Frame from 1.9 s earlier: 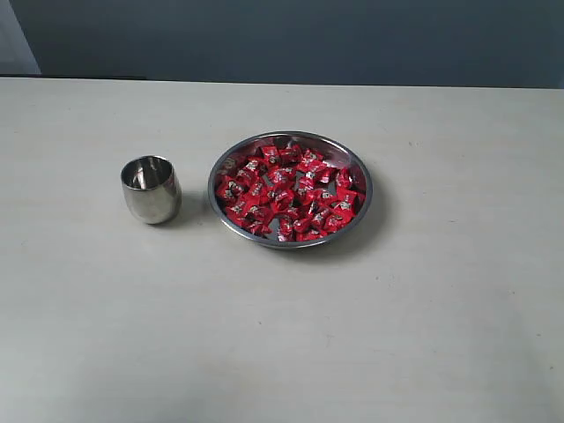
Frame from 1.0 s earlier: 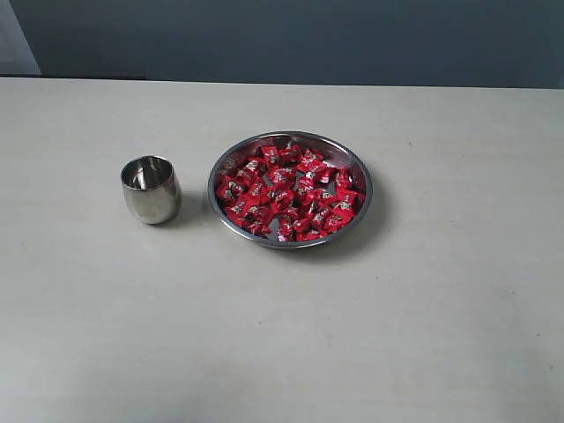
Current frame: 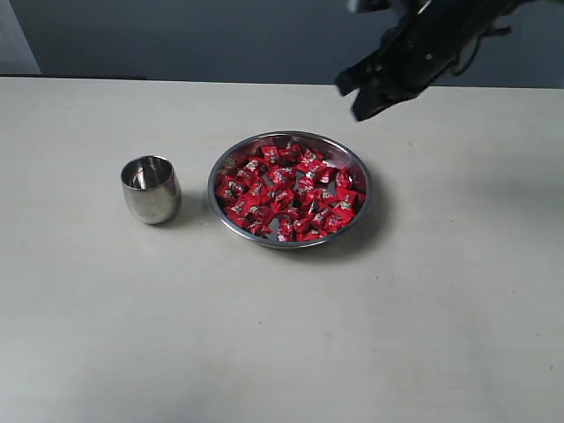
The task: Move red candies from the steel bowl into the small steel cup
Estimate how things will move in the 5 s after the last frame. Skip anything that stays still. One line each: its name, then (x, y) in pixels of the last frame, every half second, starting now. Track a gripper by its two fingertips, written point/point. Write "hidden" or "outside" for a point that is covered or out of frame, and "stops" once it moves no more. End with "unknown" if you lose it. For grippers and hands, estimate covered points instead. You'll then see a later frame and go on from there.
red wrapped candy: (344, 179) (344, 179) (344, 179) (342, 180) (338, 182) (338, 183) (338, 183) (338, 183) (338, 182) (330, 173) (275, 145)
robot's right gripper: (363, 106)/(367, 105) (288, 151)/(313, 143) (299, 169)/(322, 160) (306, 174)/(329, 164) (315, 174)/(320, 172) (316, 155)/(316, 155) (325, 177)/(344, 166) (323, 177)/(344, 166) (323, 181)/(340, 172) (326, 177)/(326, 176) (284, 148)/(284, 148)

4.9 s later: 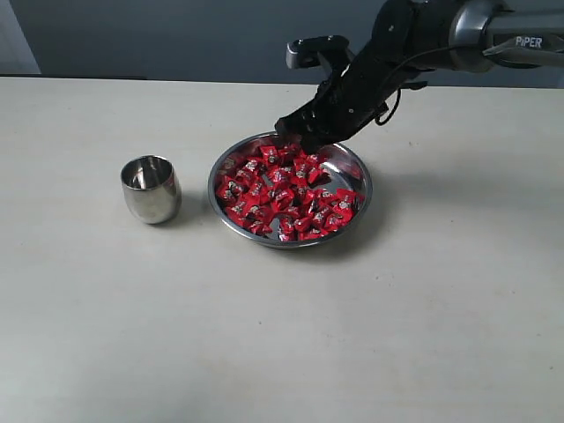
red wrapped candy: (295, 140) (195, 164) hidden hidden hidden hidden hidden hidden hidden hidden hidden
robot's right gripper: (304, 146)/(305, 146) (162, 130)/(163, 130) (144, 147)/(145, 147) (131, 152)/(153, 144) (271, 155)/(289, 146) (304, 184)/(320, 173) (298, 181)/(324, 163) (307, 174)/(333, 157) (299, 172)/(325, 158) (307, 184)/(319, 177) (259, 134)/(260, 133)

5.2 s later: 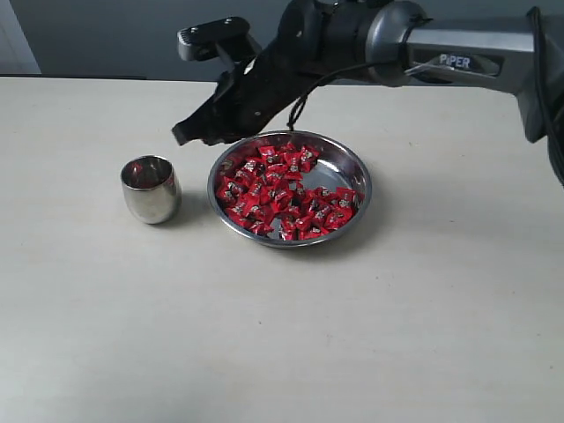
red wrapped candy: (283, 199) (283, 199) (283, 199) (283, 199) (281, 200) (255, 173) (229, 149) (238, 166) (249, 183) (249, 189) (248, 196)
robot's right gripper: (209, 139)/(209, 138) (151, 156)/(155, 154) (158, 167)/(172, 159) (255, 192)/(281, 180) (273, 204)/(289, 194) (274, 188)/(274, 188) (213, 141)/(213, 141) (257, 167)/(257, 167) (255, 191)/(276, 177) (258, 216)/(278, 203) (254, 198)/(264, 192)

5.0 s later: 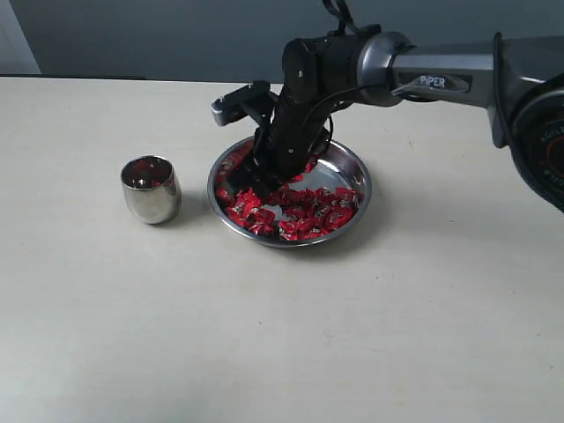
red wrapped candy: (248, 196) (157, 145) (153, 174) (155, 177) (156, 180) (157, 183) (157, 183) (157, 183) (157, 183) (161, 182) (161, 182)
red wrapped candy: (269, 193) (269, 193) (269, 193) hidden hidden hidden hidden (241, 142) hidden (148, 183) (148, 183)
robot's right gripper: (254, 198)/(264, 192) (137, 138)/(150, 134) (129, 163)/(146, 156) (143, 165)/(170, 151) (249, 185)/(272, 172) (257, 205)/(278, 192) (266, 198)/(267, 197) (242, 151)/(242, 151) (144, 140)/(145, 140) (135, 158)/(155, 147) (265, 187)/(282, 176)

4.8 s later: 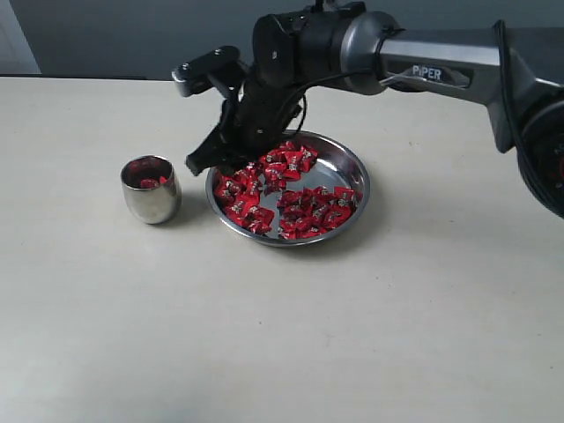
red wrapped candy: (292, 173) (292, 173) (292, 173) hidden hidden hidden hidden (146, 182) (150, 182) stops
robot's right gripper: (212, 174)/(232, 164) (260, 173)/(278, 163) (282, 175)/(300, 164) (279, 178)/(296, 168) (287, 171)/(287, 171) (276, 137)/(276, 137) (154, 136)/(154, 136) (144, 162)/(157, 154) (203, 167)/(224, 157) (252, 185)/(273, 174) (249, 196)/(275, 182)

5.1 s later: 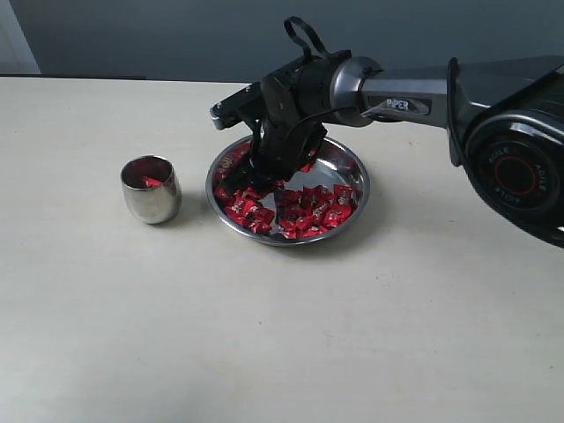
robot's right gripper: (252, 194)/(277, 179) (267, 185)/(267, 184) (249, 149)/(249, 149) (249, 187)/(271, 176) (260, 188)/(268, 184) (264, 184)/(264, 184) (245, 165)/(248, 163) (232, 187)/(255, 178) (244, 188)/(245, 188) (245, 188)/(245, 188) (245, 203)/(259, 197)

